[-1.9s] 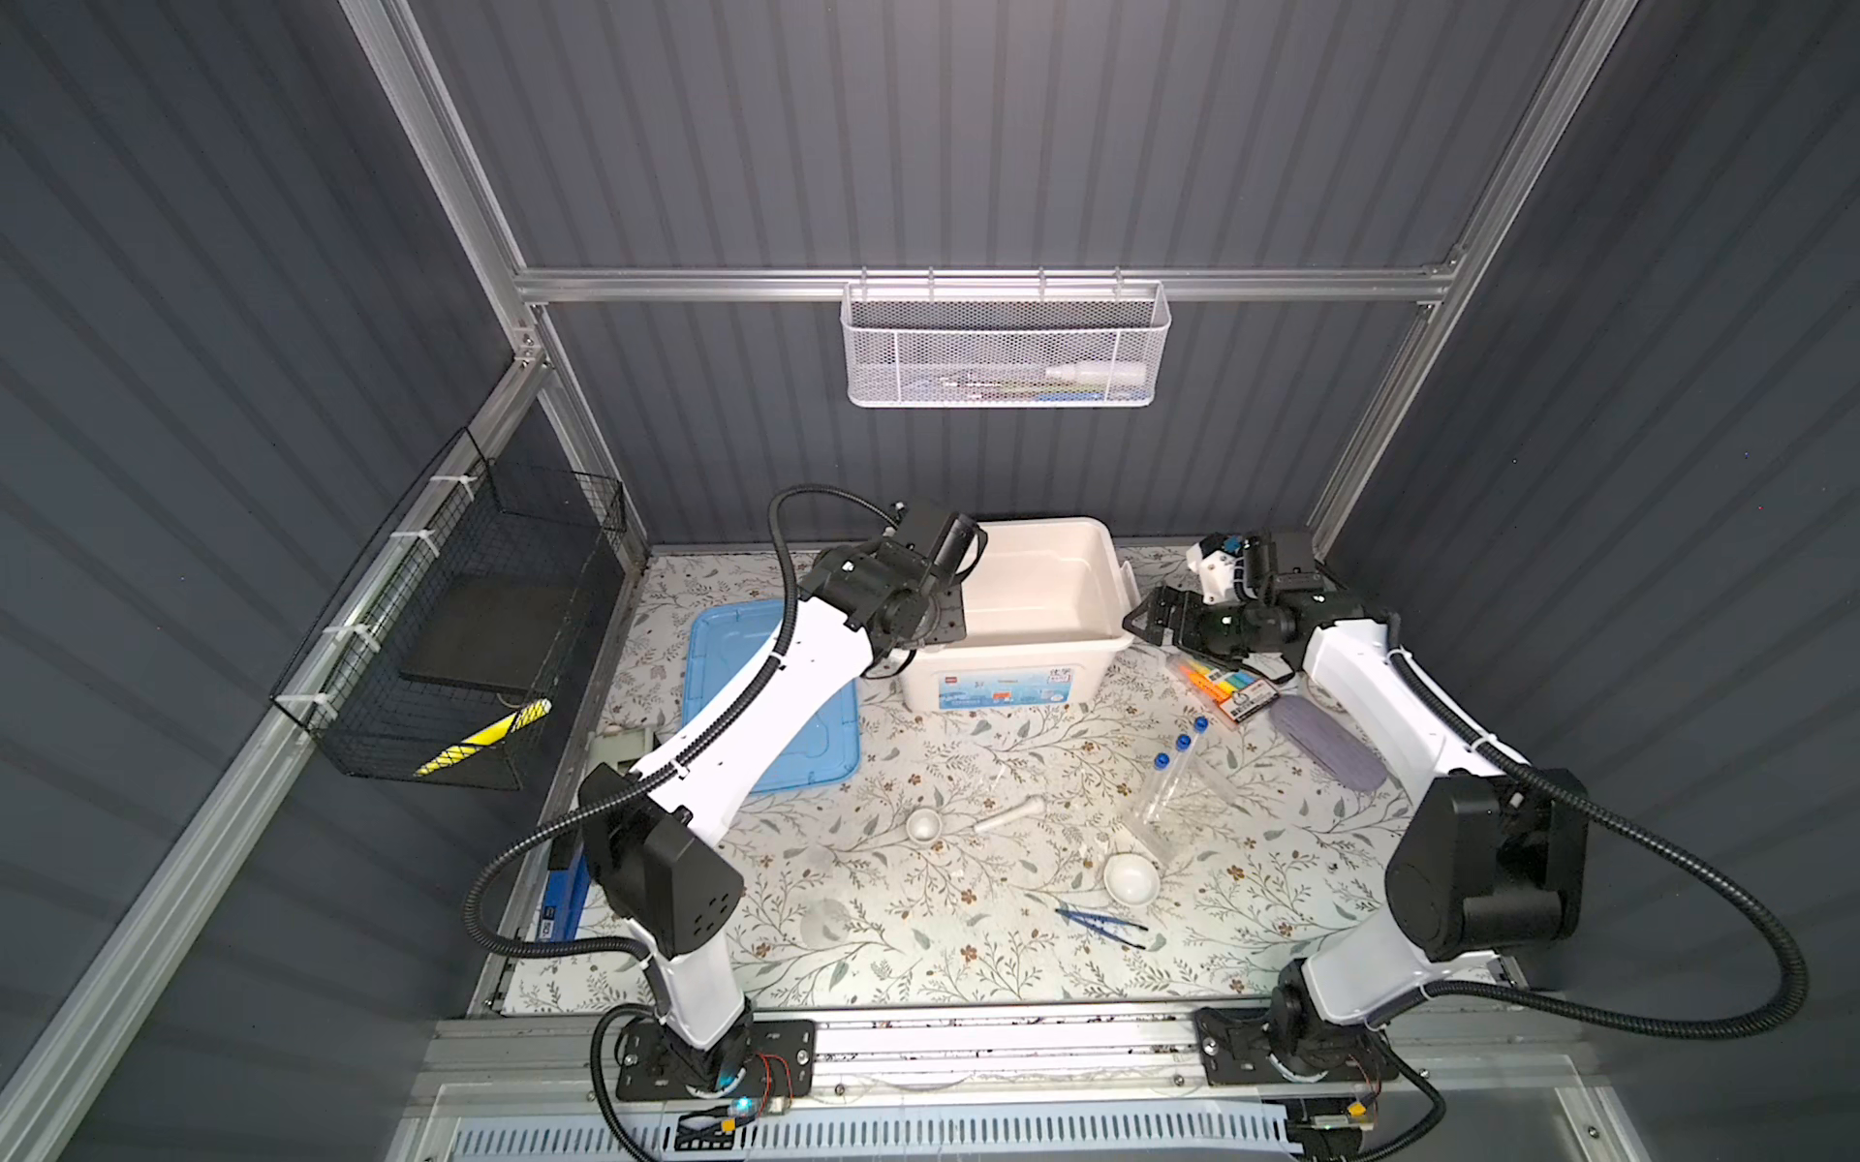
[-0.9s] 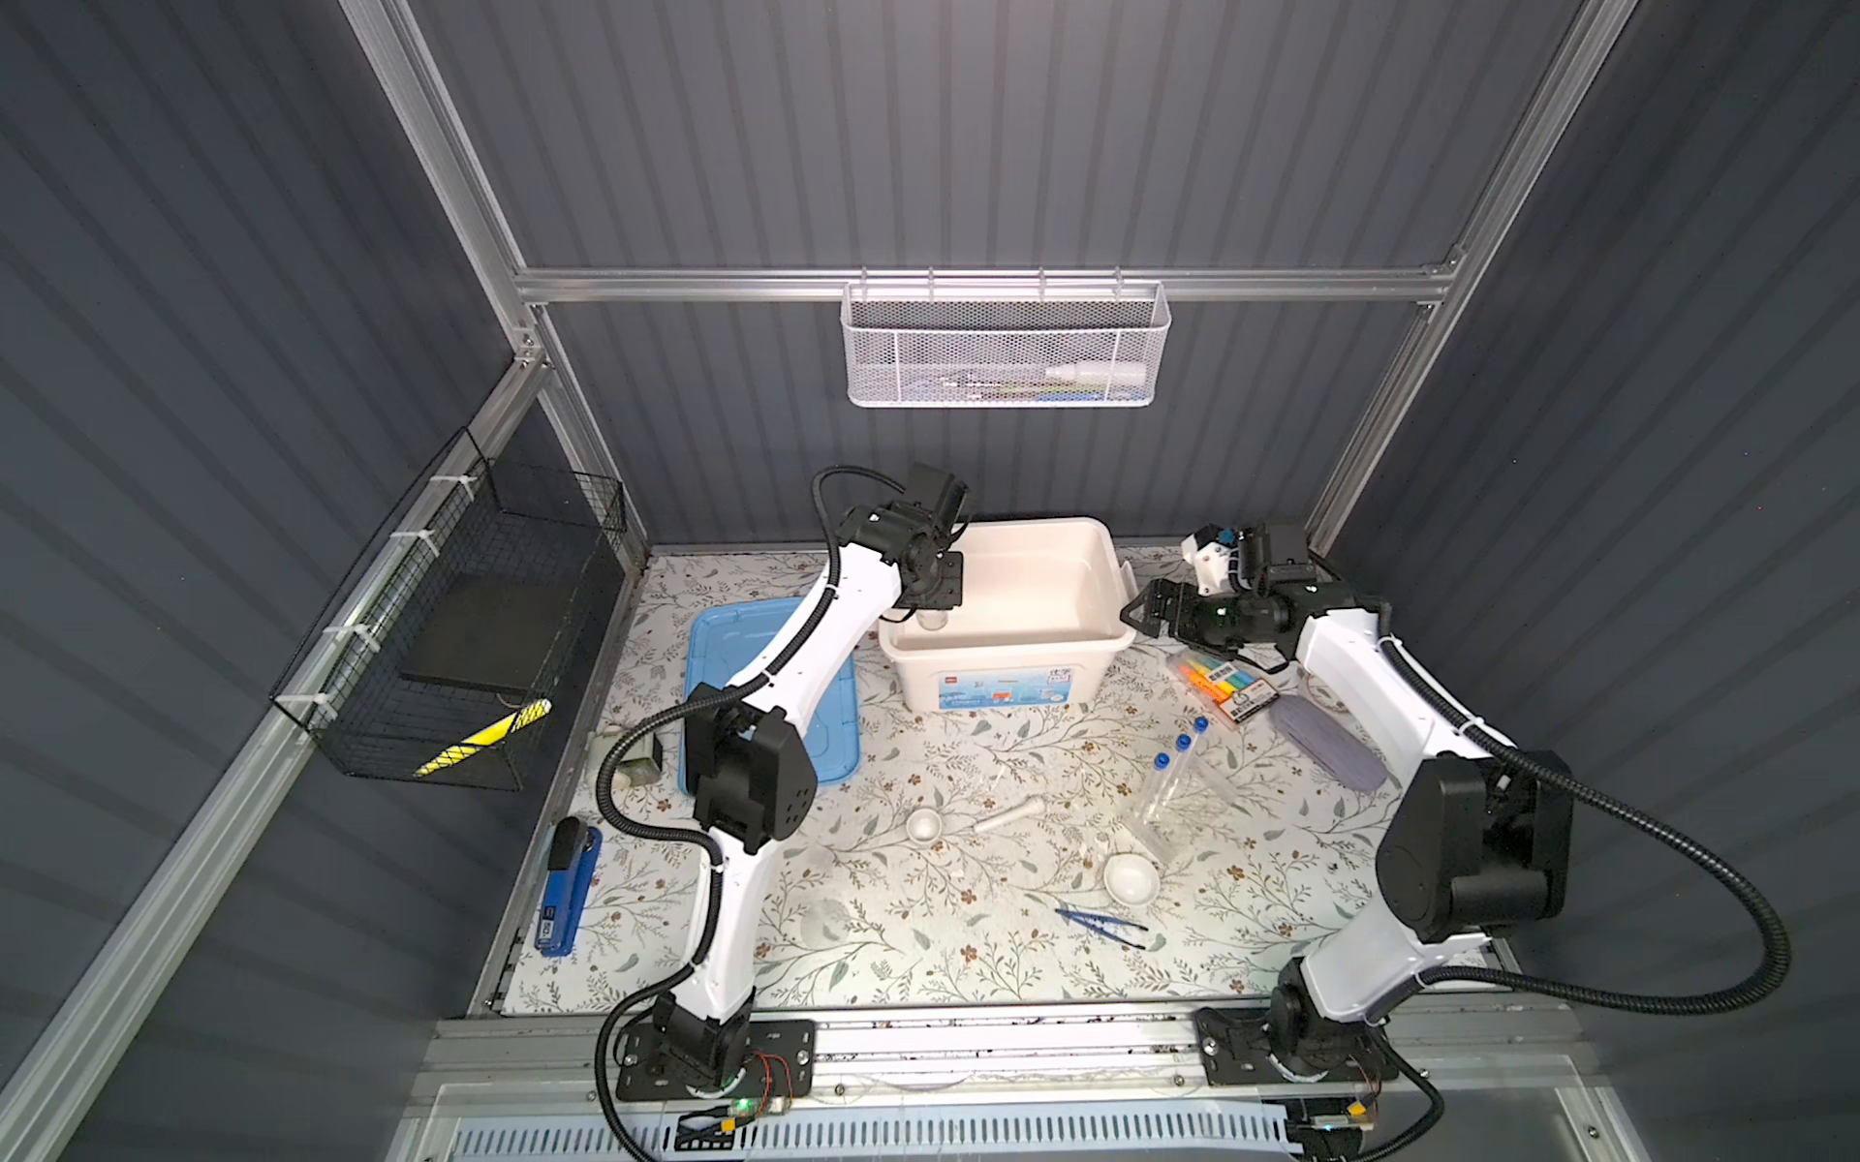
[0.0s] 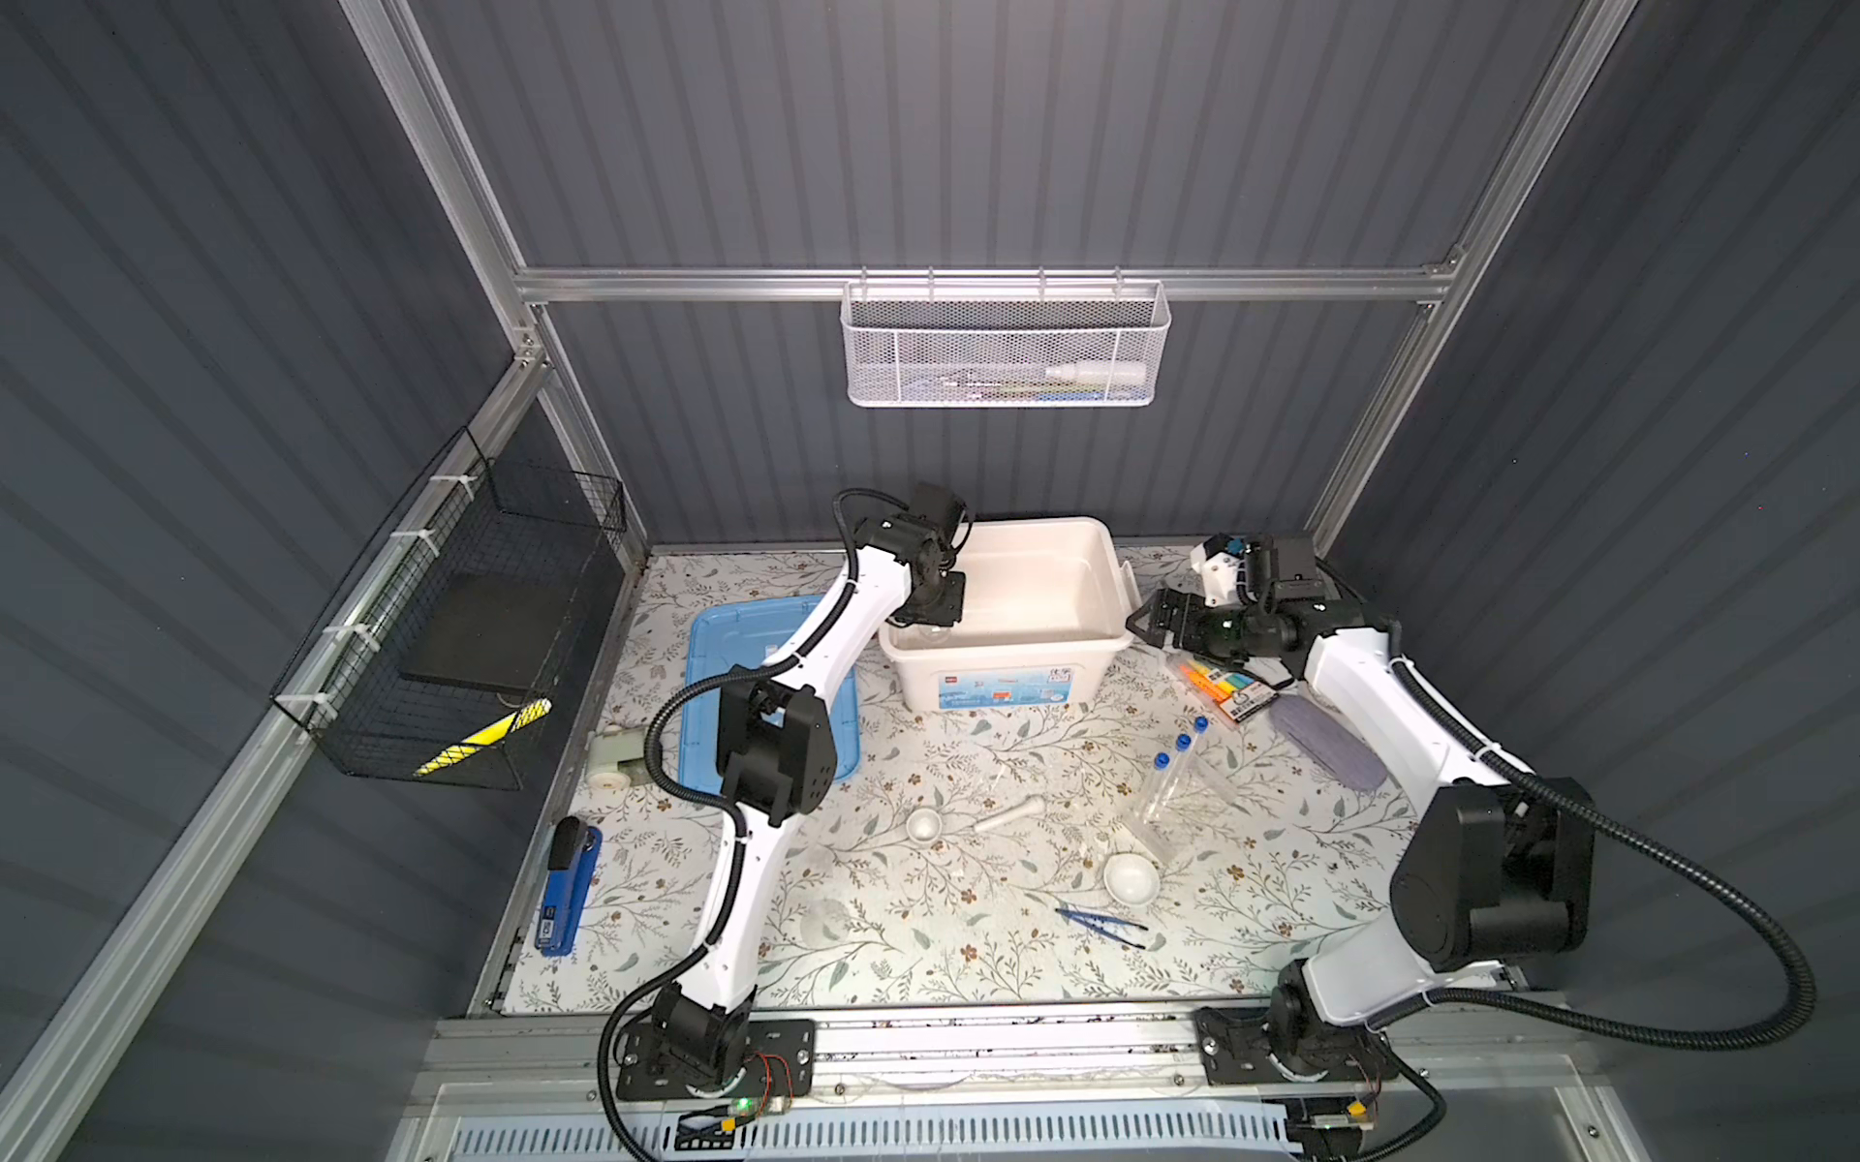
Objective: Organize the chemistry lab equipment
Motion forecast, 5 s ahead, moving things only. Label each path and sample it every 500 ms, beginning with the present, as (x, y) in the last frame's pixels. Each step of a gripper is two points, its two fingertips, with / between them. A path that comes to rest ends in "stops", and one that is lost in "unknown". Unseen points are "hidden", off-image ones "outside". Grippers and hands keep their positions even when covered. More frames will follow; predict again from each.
left gripper: (924, 627)/(947, 627) (928, 638)/(952, 638) (936, 648)/(959, 648) (938, 648)/(965, 647) (940, 648)/(971, 646) (945, 648)/(978, 645) (961, 652)/(988, 647) (962, 697)/(988, 691) (942, 805)/(974, 799) (938, 840)/(979, 834) (925, 844)/(967, 837)
right gripper: (1128, 619)/(1145, 642) (1128, 619)/(1145, 642) (1128, 622)/(1145, 645) (1123, 622)/(1141, 645) (1121, 622)/(1140, 645) (1120, 622)/(1141, 646) (1125, 624)/(1147, 651) (1131, 635)/(1157, 665) (1139, 662)/(1171, 694) (1144, 676)/(1176, 707) (1145, 677)/(1177, 709)

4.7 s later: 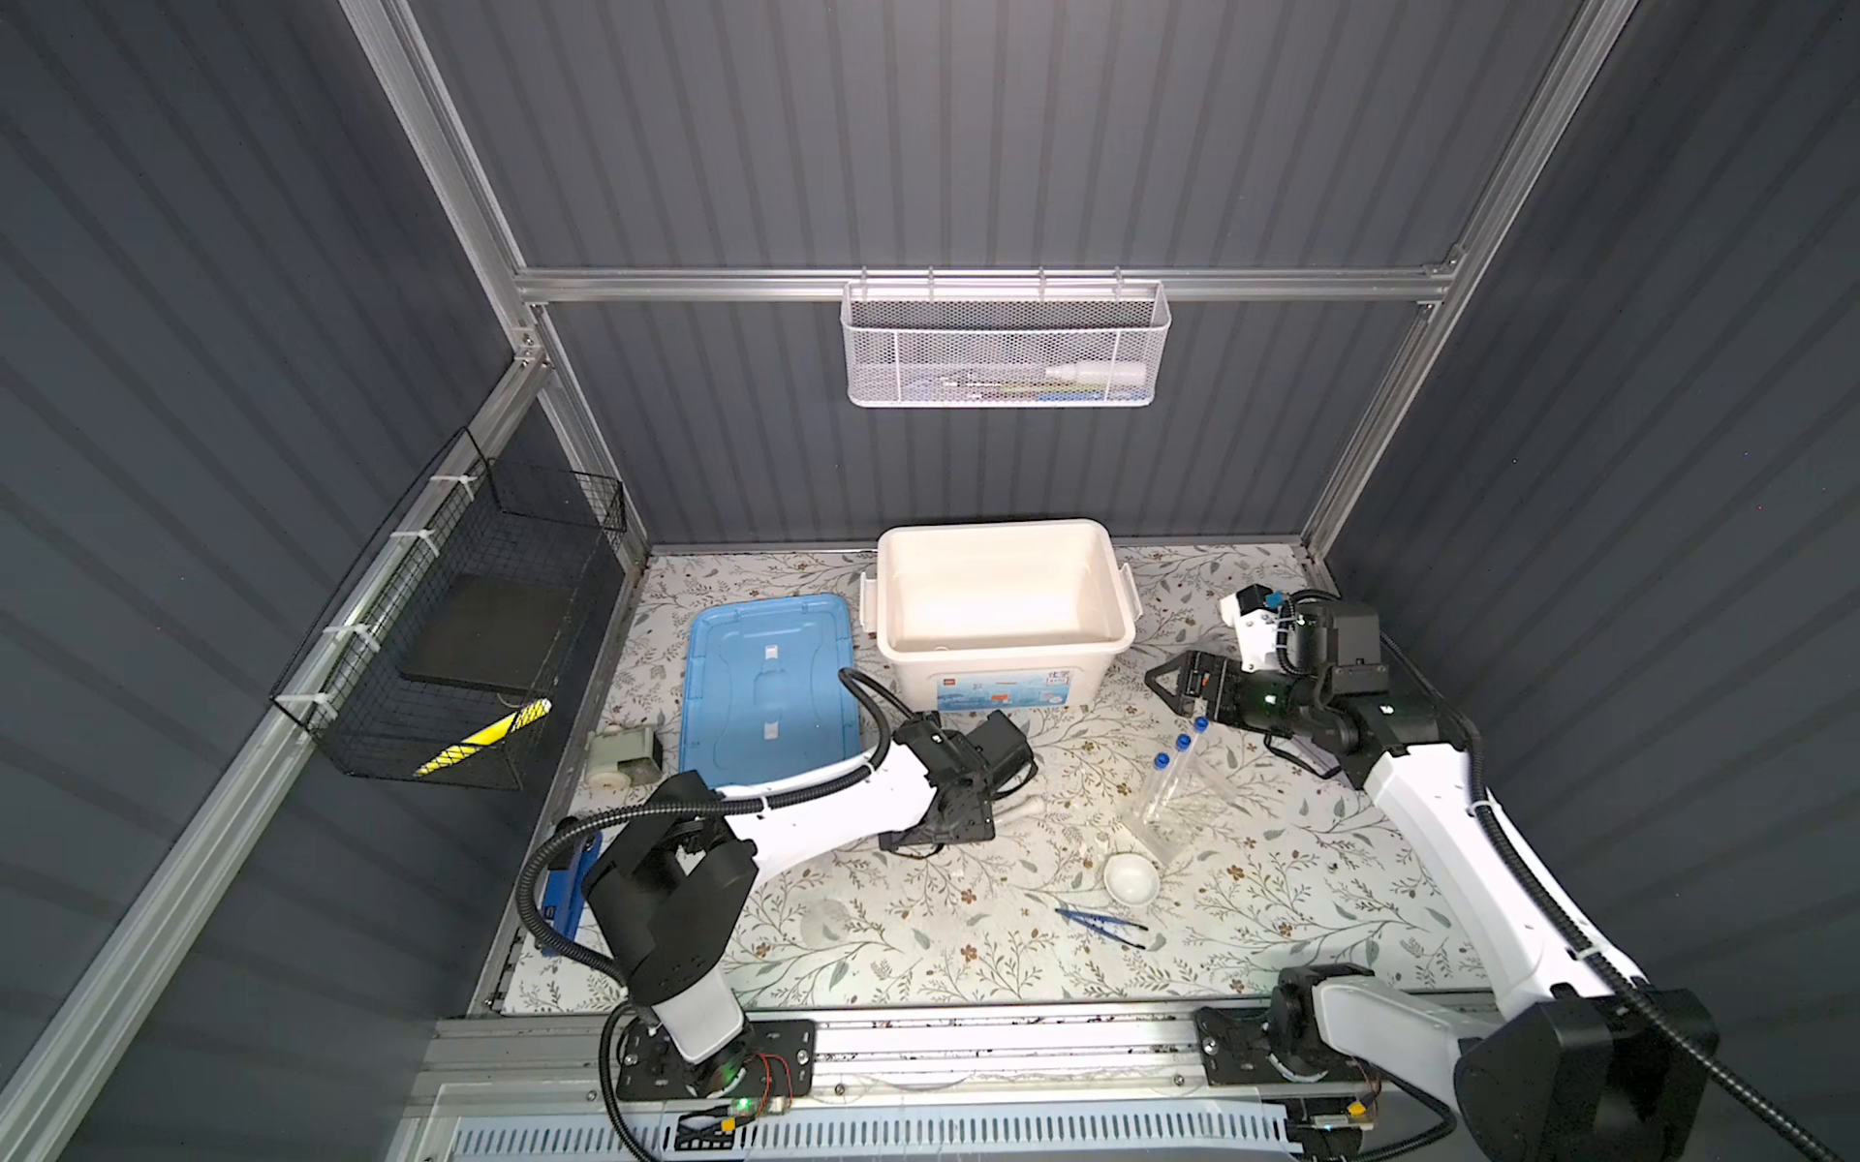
left gripper: (936, 842)/(979, 837) (915, 845)/(956, 837) (910, 841)/(946, 833) (913, 837)/(939, 828) (918, 829)/(944, 820) (943, 788)/(969, 781) (965, 745)/(991, 739) (958, 683)/(984, 677) (944, 639)/(968, 635) (933, 610)/(956, 610) (935, 614)/(958, 614)
right gripper: (1145, 677)/(1177, 709) (1145, 677)/(1177, 709) (1145, 677)/(1177, 709) (1145, 677)/(1177, 709) (1144, 675)/(1176, 707) (1140, 666)/(1172, 698) (1133, 652)/(1164, 684) (1123, 632)/(1151, 660) (1116, 616)/(1139, 641) stops

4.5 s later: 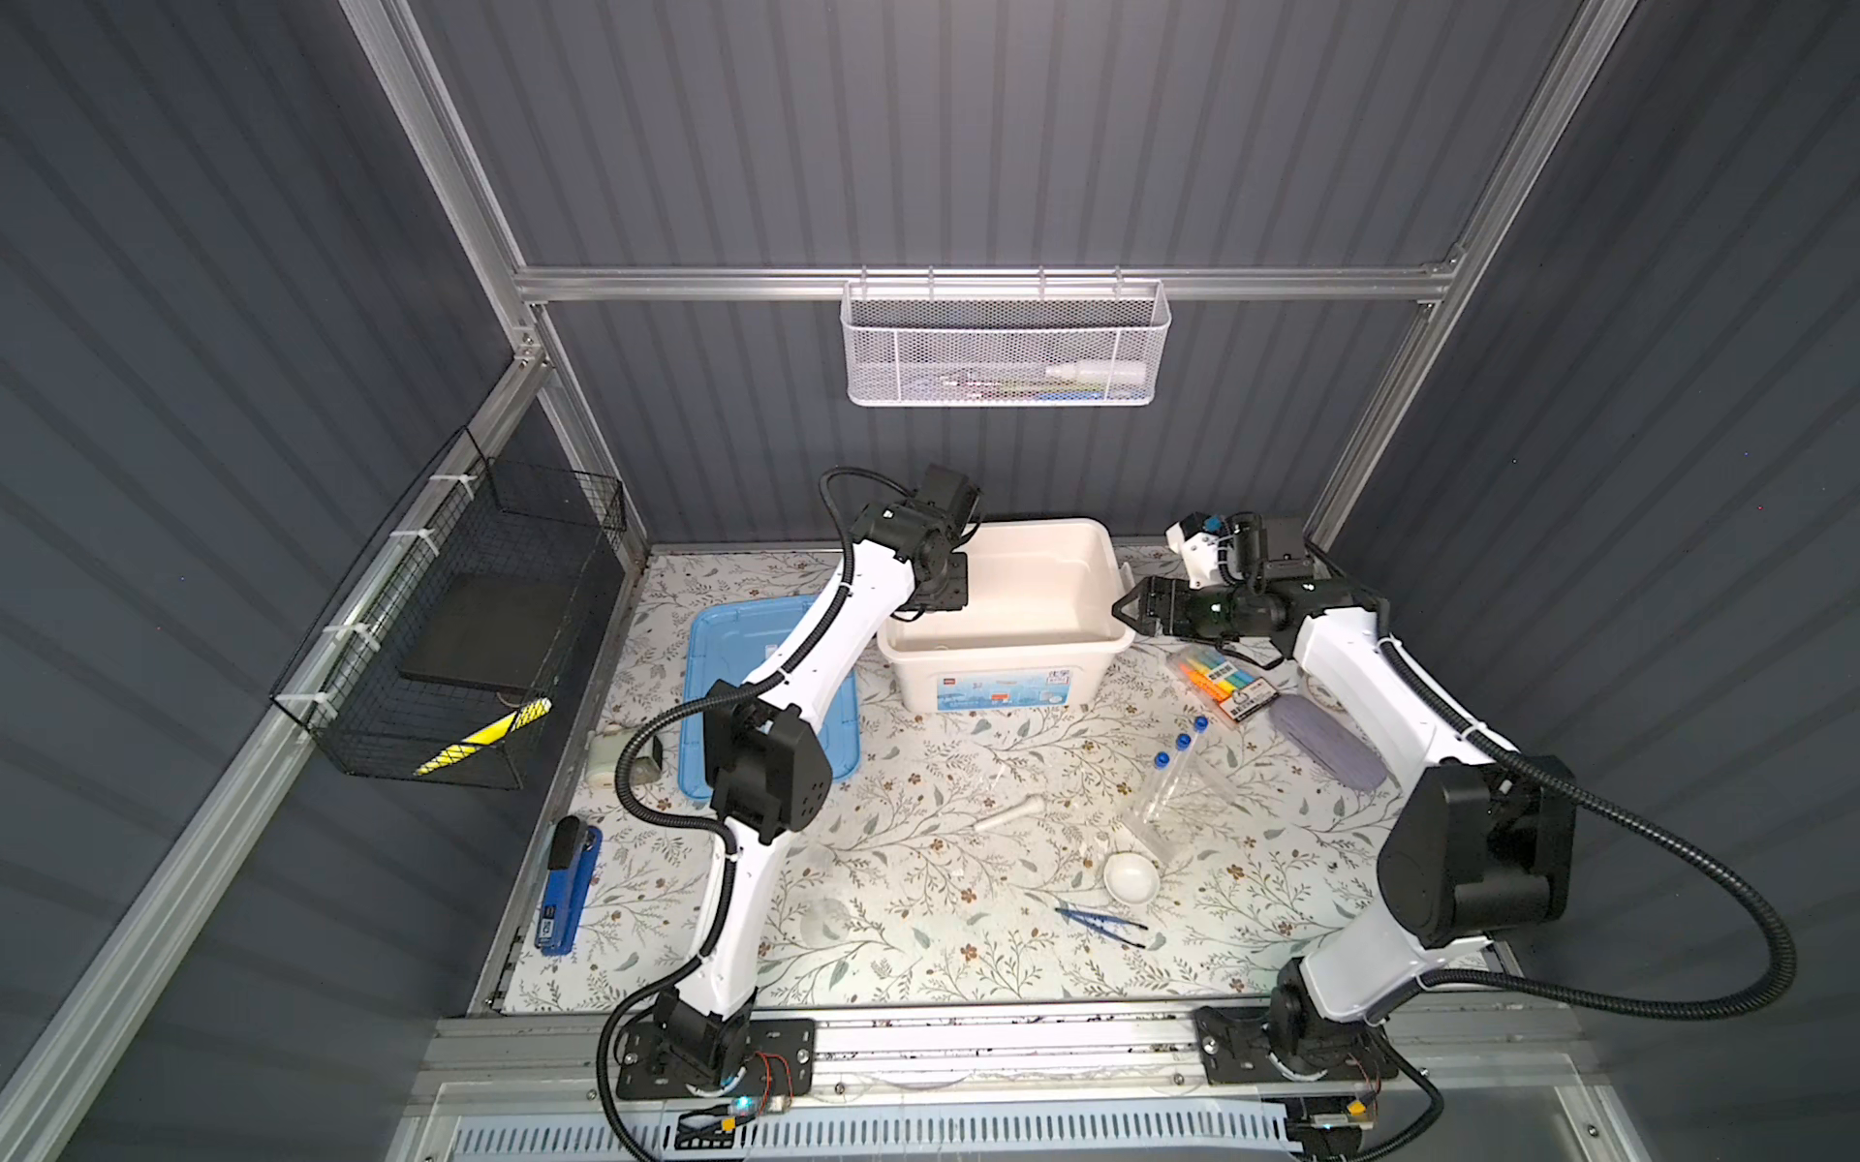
left gripper: (933, 610)/(956, 610) (935, 614)/(958, 614) (936, 625)/(959, 625) (937, 638)/(963, 638) (928, 660)/(958, 658) (905, 699)/(936, 692) (882, 738)/(914, 727) (834, 849)/(866, 832) (831, 906)/(865, 888) (824, 925)/(856, 907) (820, 927)/(847, 910)
right gripper: (1110, 604)/(1133, 630) (1104, 612)/(1128, 636) (1098, 616)/(1123, 641) (1099, 616)/(1123, 642) (1104, 624)/(1129, 652) (1108, 641)/(1138, 672) (1113, 658)/(1147, 693) (1111, 677)/(1145, 715) (1110, 687)/(1145, 725) stops

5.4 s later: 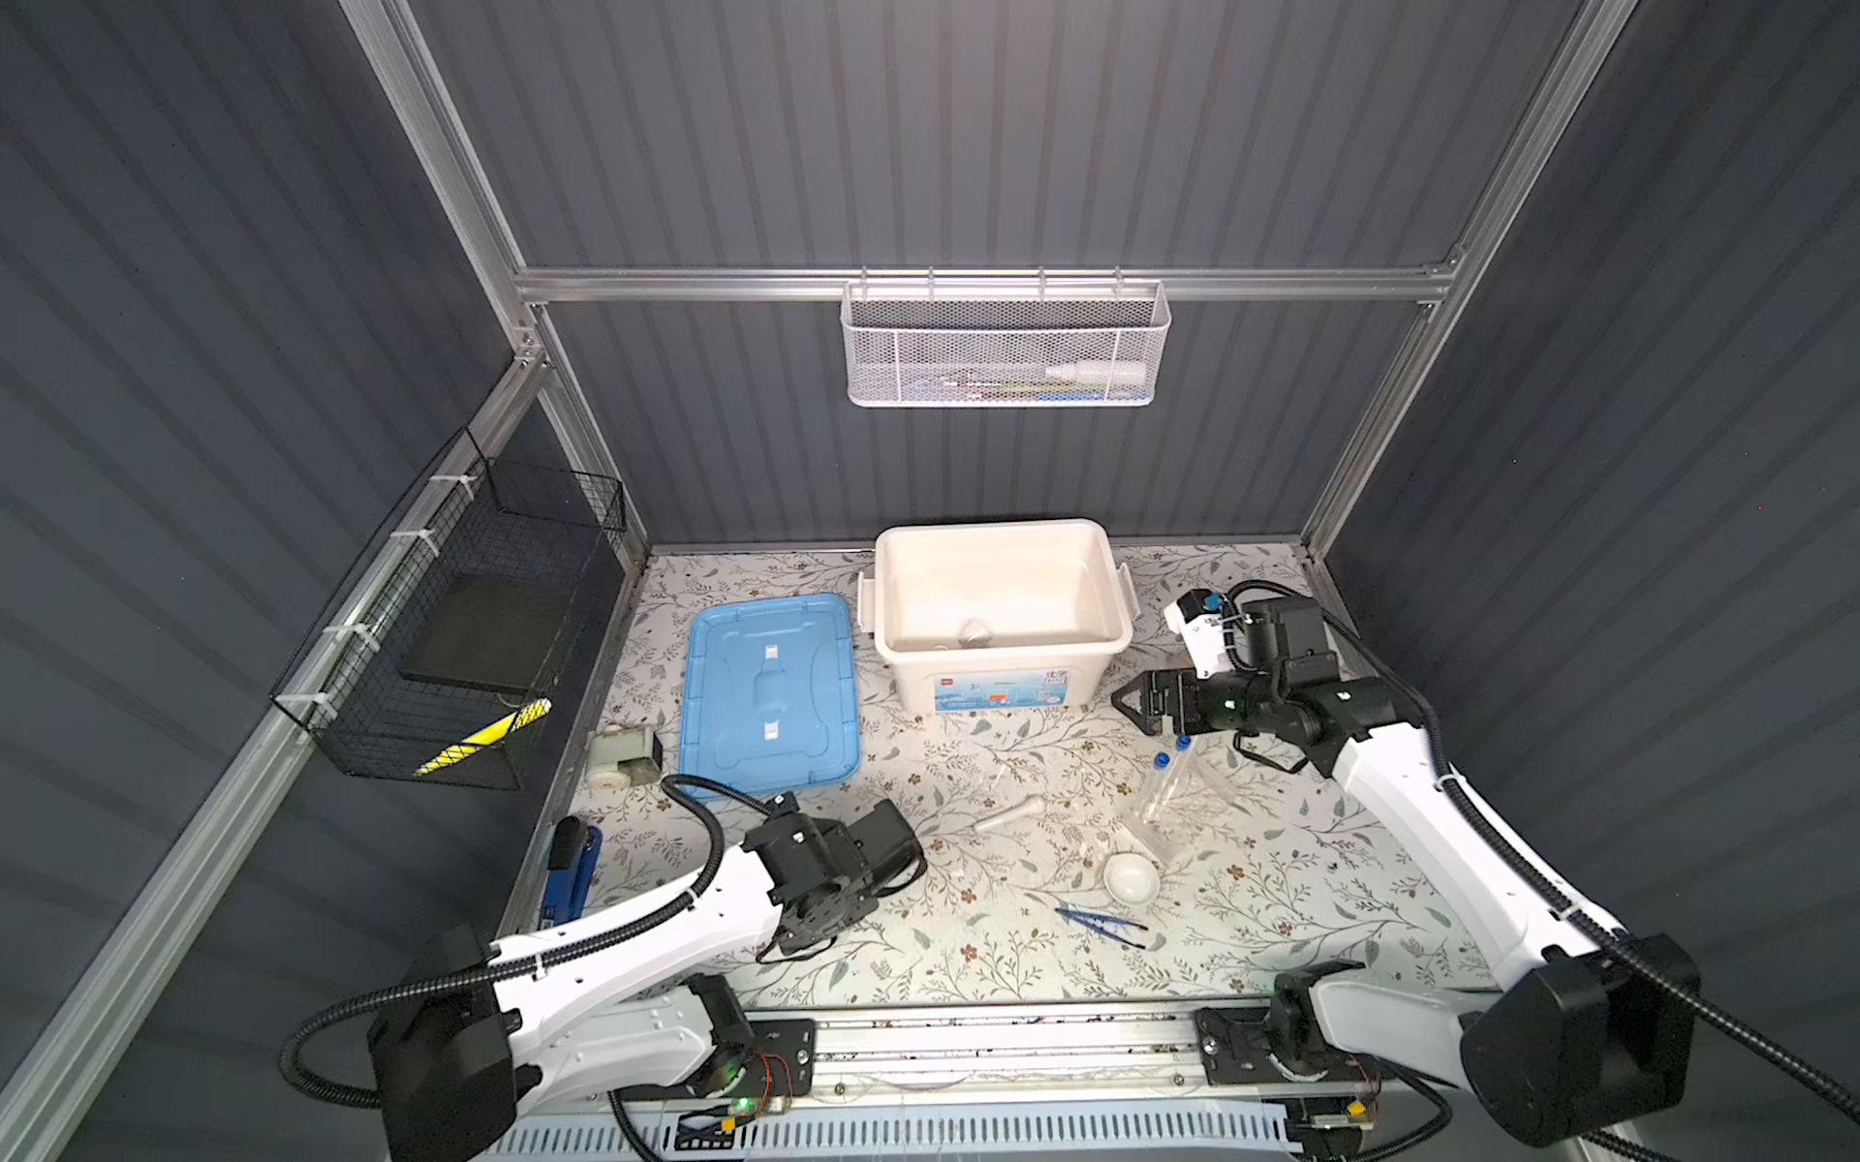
left gripper: (820, 927)/(843, 912) (829, 924)/(853, 910) (878, 887)/(904, 872) (931, 807)/(956, 794) (954, 715)/(978, 705) (970, 625)/(994, 616) (979, 621)/(1002, 612) (982, 635)/(1008, 627) (983, 640)/(1009, 628) (988, 628)/(997, 590) (961, 652)/(954, 594)
right gripper: (1110, 697)/(1145, 732) (1113, 697)/(1145, 734) (1111, 691)/(1145, 729) (1106, 675)/(1138, 711) (1103, 659)/(1135, 693) (1102, 645)/(1134, 677) (1103, 647)/(1135, 679) (1109, 655)/(1141, 687) (1112, 675)/(1146, 708) (1079, 737)/(1123, 775) (1034, 815)/(1084, 845)

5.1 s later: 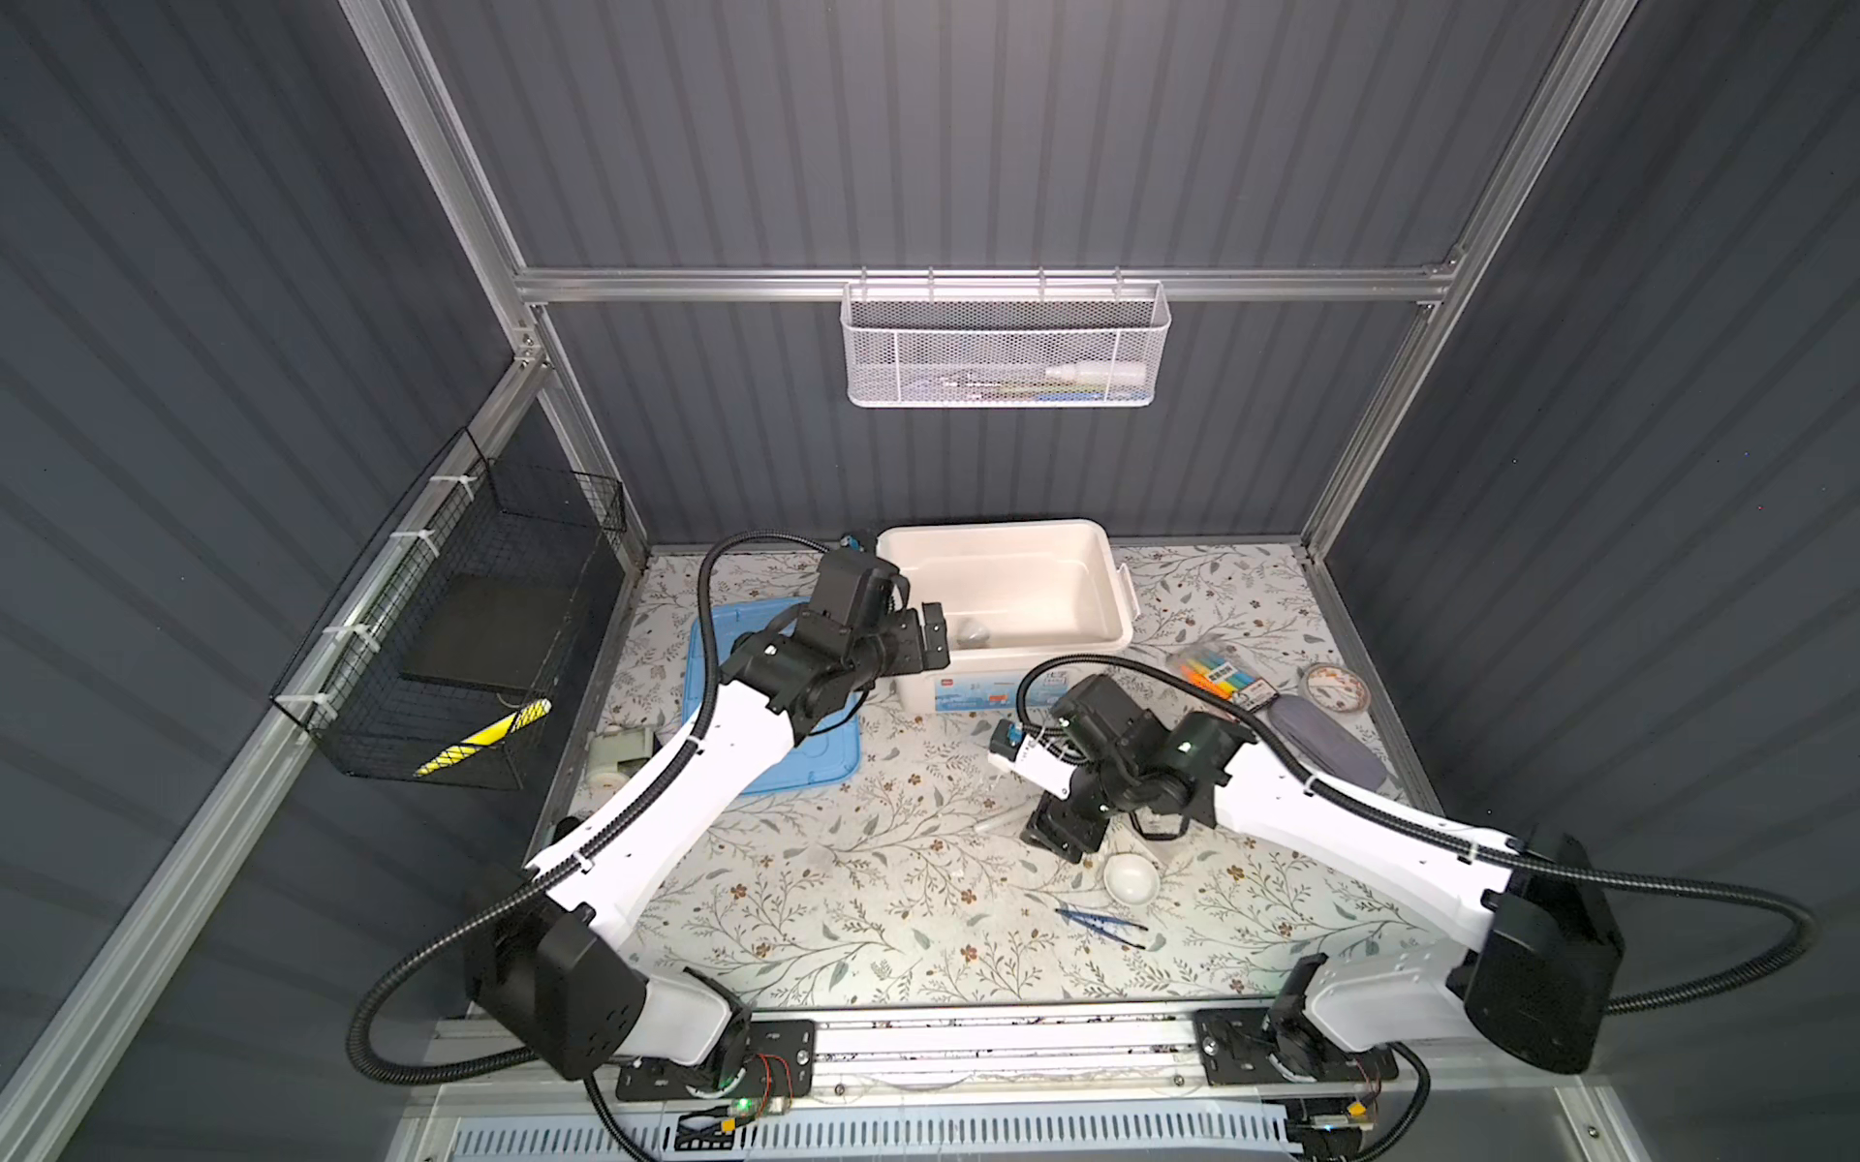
white pestle: (1008, 816) (1008, 816) (1008, 816) (1008, 816) (1008, 816) hidden hidden hidden (1038, 607) (1048, 618) hidden
left gripper: (947, 665)/(939, 604) (926, 682)/(916, 622) (904, 698)/(892, 640) (901, 700)/(889, 642) (898, 700)/(887, 642) (896, 702)/(884, 644) (895, 703)/(882, 643) (895, 700)/(881, 642) (897, 702)/(887, 644) stops
right gripper: (1023, 834)/(1072, 860) (1011, 831)/(1057, 853) (998, 828)/(1042, 846) (999, 828)/(1040, 845) (995, 810)/(1038, 830) (992, 816)/(1030, 832) (996, 821)/(1026, 835) (1000, 805)/(1023, 819) (1027, 672)/(1044, 686) (1041, 614)/(1055, 626) (1040, 615)/(1054, 627)

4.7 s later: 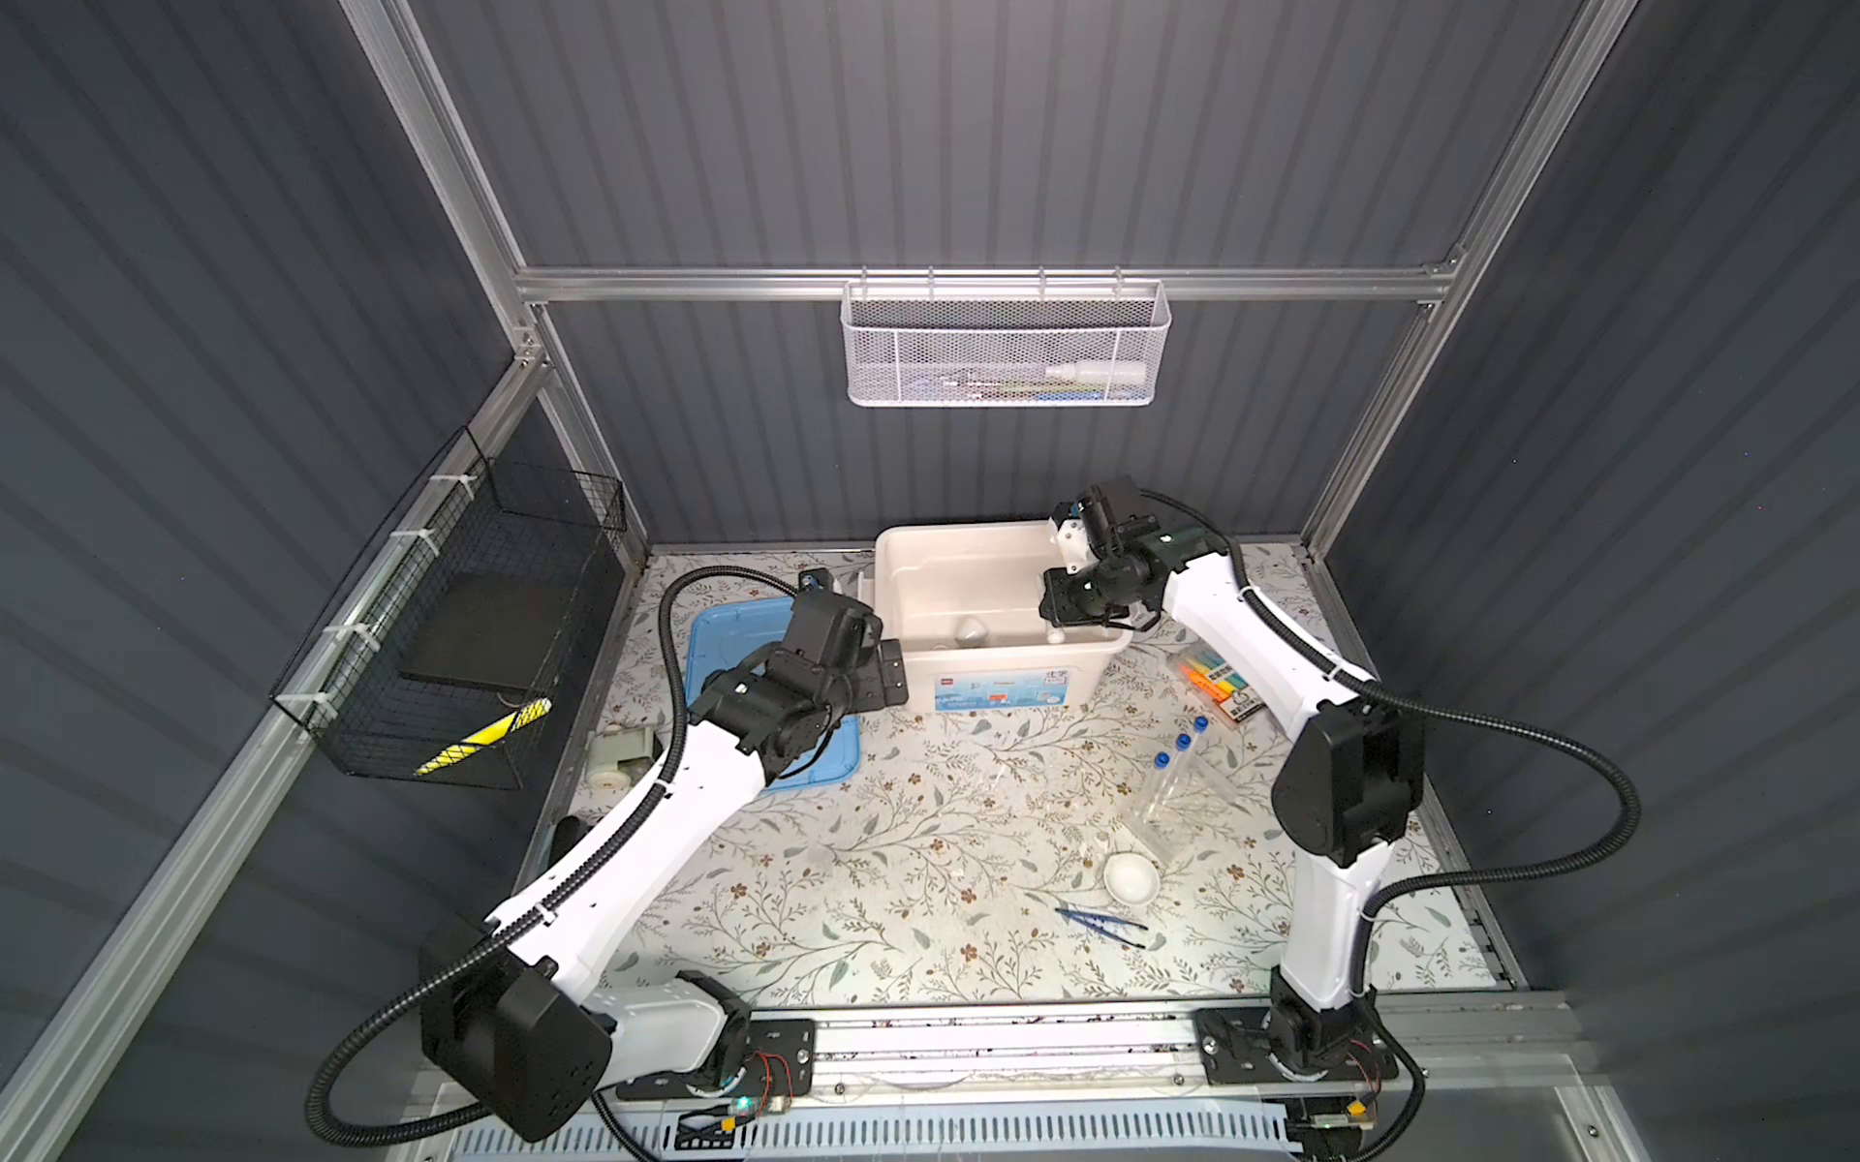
left gripper: (907, 700)/(898, 642) (907, 703)/(901, 642) (911, 702)/(904, 644) (920, 706)/(914, 647) (959, 733)/(967, 672) (990, 785)/(1014, 725) (1033, 887)/(1076, 848) (1054, 943)/(1101, 923) (1057, 951)/(1101, 941) stops
right gripper: (1043, 610)/(1058, 622) (1038, 619)/(1052, 630) (1034, 630)/(1049, 640) (1033, 624)/(1046, 641) (1037, 589)/(1033, 634) (1058, 599)/(1060, 645) (1094, 621)/(1107, 668) (1135, 649)/(1152, 695) (1173, 679)/(1187, 726) (1186, 696)/(1199, 746) (1192, 703)/(1200, 755)

